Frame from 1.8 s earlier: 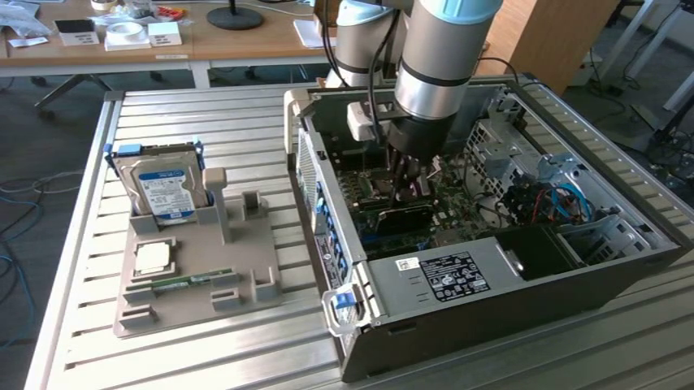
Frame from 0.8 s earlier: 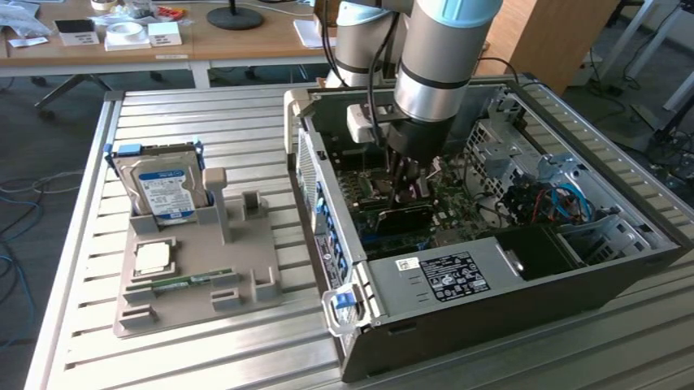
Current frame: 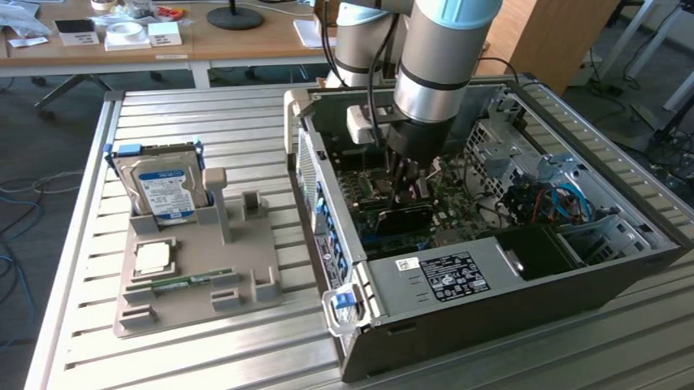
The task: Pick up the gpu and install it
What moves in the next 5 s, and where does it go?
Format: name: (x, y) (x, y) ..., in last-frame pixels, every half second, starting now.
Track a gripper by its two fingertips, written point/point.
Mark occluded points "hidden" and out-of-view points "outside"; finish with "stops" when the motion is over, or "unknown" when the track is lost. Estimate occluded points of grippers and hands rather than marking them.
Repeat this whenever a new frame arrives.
gripper: (396, 206)/(396, 206) (396, 206)/(396, 206) (396, 207)/(396, 207) (393, 207)/(393, 208) (393, 208)/(393, 208) (393, 208)/(393, 208) (394, 205)/(394, 205) (397, 201)/(397, 202) (398, 198)/(398, 198) (399, 193)/(399, 193) (401, 188)/(401, 188)

